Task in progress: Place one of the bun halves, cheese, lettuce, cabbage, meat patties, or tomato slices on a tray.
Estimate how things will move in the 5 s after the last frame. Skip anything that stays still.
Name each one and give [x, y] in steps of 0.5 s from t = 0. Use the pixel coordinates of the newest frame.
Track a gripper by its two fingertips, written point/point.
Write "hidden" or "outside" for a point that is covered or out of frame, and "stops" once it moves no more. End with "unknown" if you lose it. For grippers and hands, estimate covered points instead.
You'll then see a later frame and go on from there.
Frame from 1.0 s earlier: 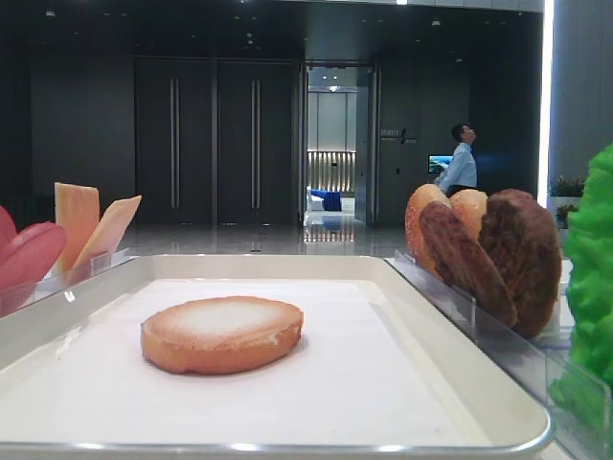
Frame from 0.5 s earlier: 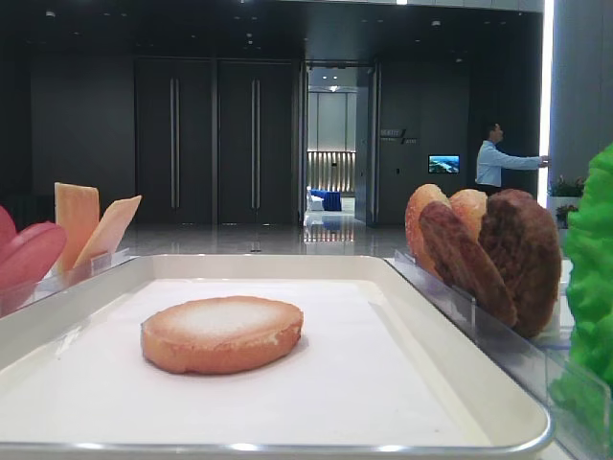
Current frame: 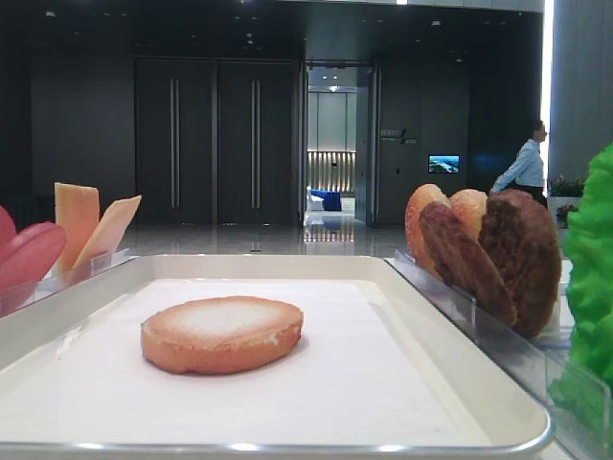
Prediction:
green lettuce leaf: [607, 264] [607, 264] [607, 264] [607, 264] [607, 264] [607, 264] [603, 256] [560, 191] [421, 78] [249, 76] [127, 128]
black robot gripper: outside outside outside outside [534, 87]/[611, 86] [586, 144]/[611, 146] [611, 164]/[611, 167] [611, 151]/[611, 153] outside outside [156, 38]/[182, 57]

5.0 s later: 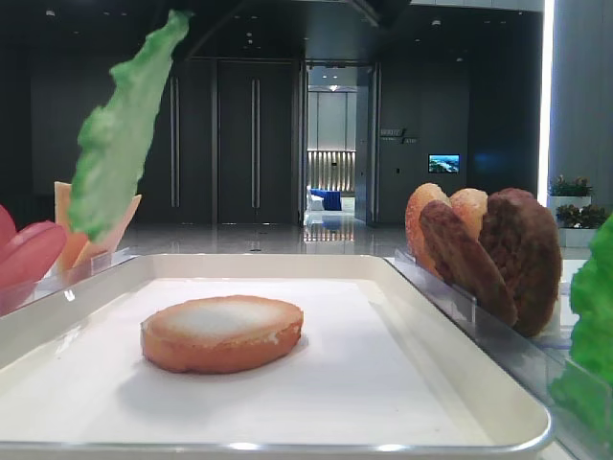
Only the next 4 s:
green lettuce leaf: [121, 136] [144, 178] [156, 212] [165, 243] [181, 280] [177, 319] stops
black robot gripper: [156, 38]/[182, 57] [170, 96]/[191, 112] [178, 138]/[198, 151] [184, 166]/[209, 179] [204, 162]/[254, 188] [281, 97]/[381, 131] [341, 65]/[448, 67] outside outside

